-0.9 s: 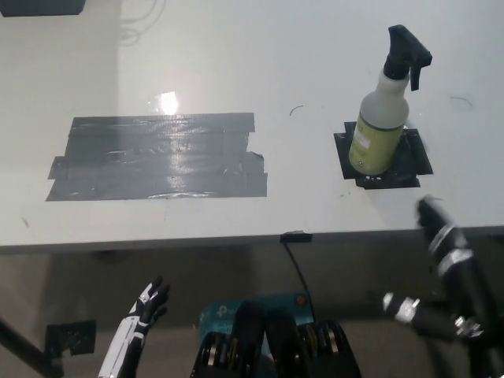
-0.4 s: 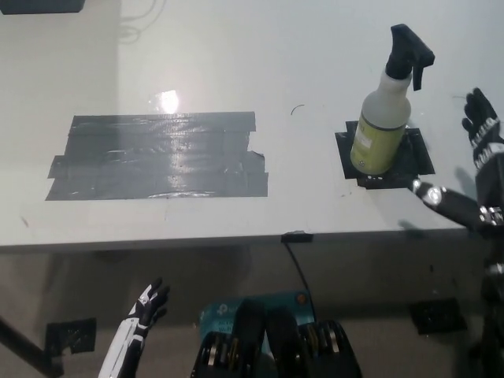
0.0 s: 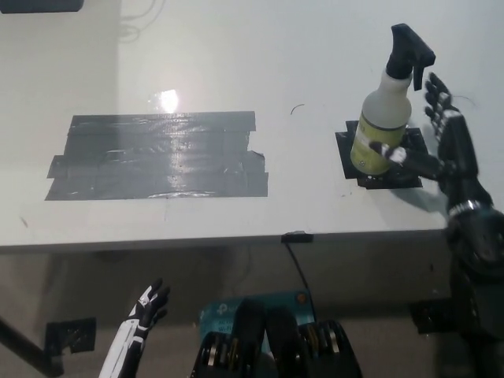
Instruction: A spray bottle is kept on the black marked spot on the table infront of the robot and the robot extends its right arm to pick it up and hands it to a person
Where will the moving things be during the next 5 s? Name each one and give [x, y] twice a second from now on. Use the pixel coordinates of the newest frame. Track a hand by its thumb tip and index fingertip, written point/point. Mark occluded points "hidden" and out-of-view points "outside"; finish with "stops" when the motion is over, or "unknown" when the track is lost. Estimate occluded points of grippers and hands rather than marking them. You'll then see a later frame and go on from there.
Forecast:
spray bottle with green label: [386, 111] [382, 107] [376, 94] [380, 95] [328, 140] [301, 160] [301, 151] [299, 120] [305, 120] [305, 103] [295, 50]
left robot hand: [165, 312]/[168, 289] [166, 310]/[169, 287] [166, 305]/[169, 283] [166, 301]/[169, 279] [165, 299]/[169, 277] [165, 298]/[169, 276] [166, 298]/[169, 276] [169, 299]/[172, 277] [172, 300]/[175, 277] [176, 301]/[179, 278] [179, 302]/[183, 279]
right robot hand: [372, 145]/[432, 75] [339, 113]/[409, 66] [345, 98]/[396, 83] [350, 98]/[400, 65] [298, 57]/[322, 16] [277, 90]/[291, 51] [277, 80]/[294, 40] [267, 46]/[285, 2] [277, 44]/[286, 8] [279, 27]/[287, 6] [249, 0]/[290, 0]

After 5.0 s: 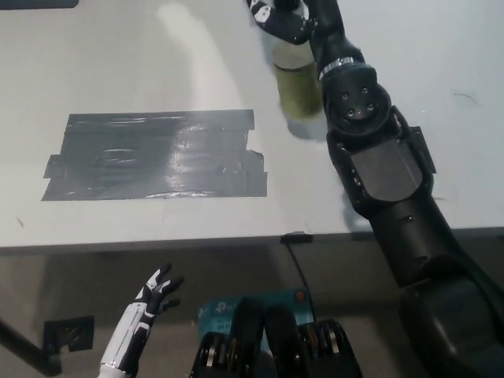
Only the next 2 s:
spray bottle with green label: [295, 50] [214, 38] hidden hidden hidden
right robot hand: [249, 0]/[290, 0] [234, 11]/[303, 0] [285, 33]/[361, 0] [348, 178]/[412, 85] [357, 326]/[399, 238]

